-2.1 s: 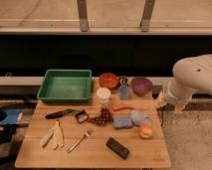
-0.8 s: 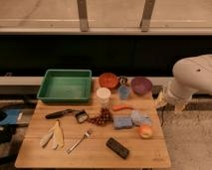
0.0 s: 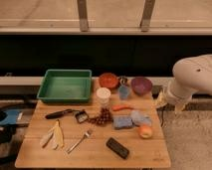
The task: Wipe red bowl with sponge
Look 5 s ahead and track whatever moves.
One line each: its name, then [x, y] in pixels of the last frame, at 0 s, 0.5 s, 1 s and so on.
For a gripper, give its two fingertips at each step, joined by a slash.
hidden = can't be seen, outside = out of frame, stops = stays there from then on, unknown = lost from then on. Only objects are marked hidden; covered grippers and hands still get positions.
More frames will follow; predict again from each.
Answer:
robot's right gripper: [155, 105]/[179, 111] [145, 104]/[168, 107] [127, 104]/[148, 105] [126, 105]/[147, 106] [121, 115]/[140, 117] [115, 120]/[133, 123] [115, 118]/[133, 120] [122, 117]/[139, 118] [120, 116]/[137, 118] [119, 116]/[136, 118] [120, 118]/[136, 121]

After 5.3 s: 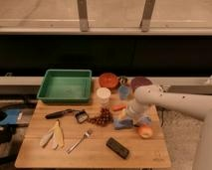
blue sponge: [124, 123] [123, 123] [123, 123] [121, 122] [122, 116] [123, 109] [125, 99] [126, 87] [125, 84] [125, 82] [121, 77]
robot's right gripper: [119, 118]/[135, 122] [118, 120]/[135, 123] [119, 120]/[134, 124] [124, 122]/[129, 123] [126, 119]/[128, 119] [130, 112]/[132, 112] [138, 99]/[139, 100] [139, 90]/[140, 91] [133, 86]/[134, 87] [134, 85]/[135, 86] [130, 79]/[131, 80]

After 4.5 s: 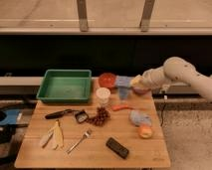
blue sponge: [125, 82] [121, 77] [118, 78] [114, 78] [112, 73] [110, 73] [108, 72] [108, 74] [110, 75] [113, 73] [114, 72]
robot's right gripper: [134, 85]/[135, 86] [130, 79]/[131, 80] [126, 81]/[128, 81] [123, 79]/[124, 79] [122, 73]/[123, 74] [120, 74]/[121, 74] [118, 72]/[119, 73] [116, 75]/[117, 75] [118, 77]/[119, 77] [121, 75]/[122, 75] [123, 73]/[124, 74]

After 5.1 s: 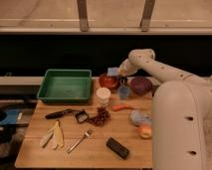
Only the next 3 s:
blue sponge: [114, 72] [112, 73] [108, 75] [114, 77] [117, 75] [113, 73] [112, 75]
robot's right gripper: [122, 73]/[124, 74] [120, 74]/[122, 74] [117, 76]/[118, 77] [124, 80]/[125, 80] [125, 76]/[126, 76] [120, 74]/[121, 74] [121, 77]/[122, 77]

